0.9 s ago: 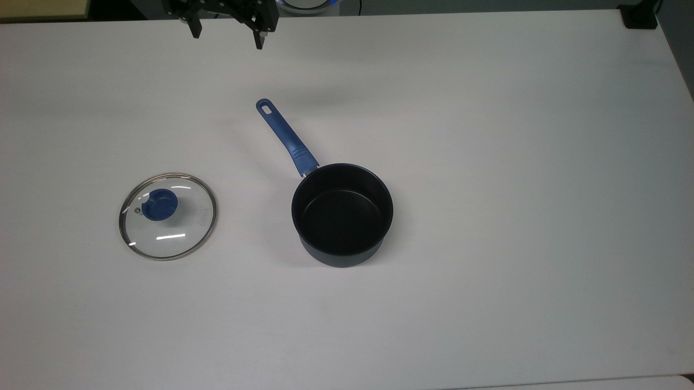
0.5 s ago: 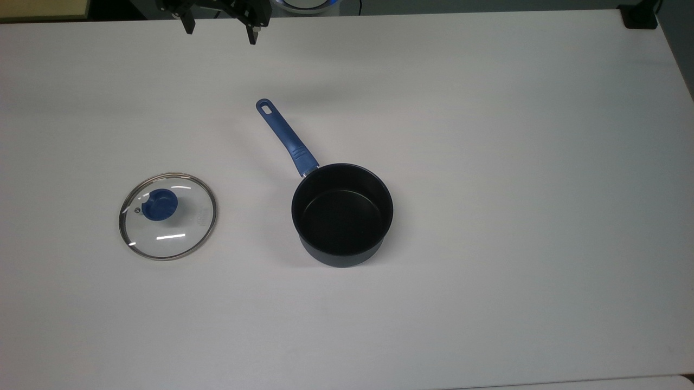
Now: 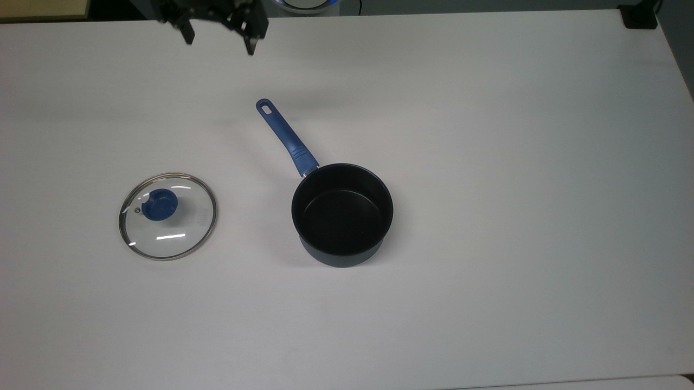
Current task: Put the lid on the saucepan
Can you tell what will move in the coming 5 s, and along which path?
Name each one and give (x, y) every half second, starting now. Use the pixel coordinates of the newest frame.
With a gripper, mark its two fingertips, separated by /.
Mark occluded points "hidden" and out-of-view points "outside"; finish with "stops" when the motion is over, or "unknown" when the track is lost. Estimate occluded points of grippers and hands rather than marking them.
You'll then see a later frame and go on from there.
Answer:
glass lid with blue knob: (167, 215) (167, 215) (167, 215) (167, 215) (167, 215) (166, 215) (167, 216) (155, 206) (141, 180) (251, 187) (329, 191)
black two-finger gripper: (190, 42)/(250, 54) (133, 102)/(187, 120) (123, 155)/(172, 175) (123, 185)/(170, 206) (132, 193)/(174, 212) (140, 199)/(174, 214) (146, 203)/(175, 216) (133, 191)/(163, 206) (116, 162)/(149, 178) (228, 170)/(264, 182) (309, 175)/(346, 187)

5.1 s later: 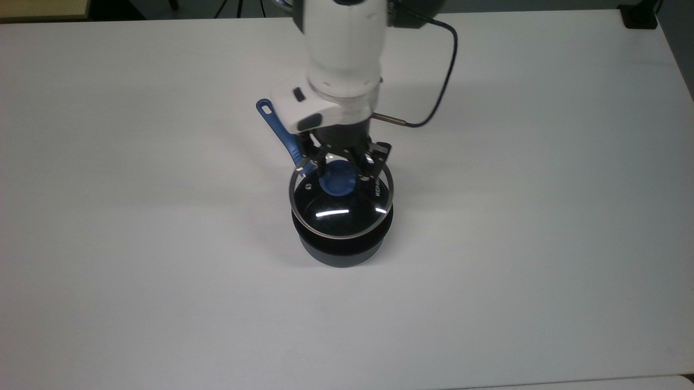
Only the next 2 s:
glass lid with blue knob: (340, 192) (340, 205) stops
black two-finger gripper: (321, 175)/(358, 187) (323, 189)/(359, 201) (326, 193)/(362, 205) (314, 187)/(375, 204) (288, 145)/(347, 161)

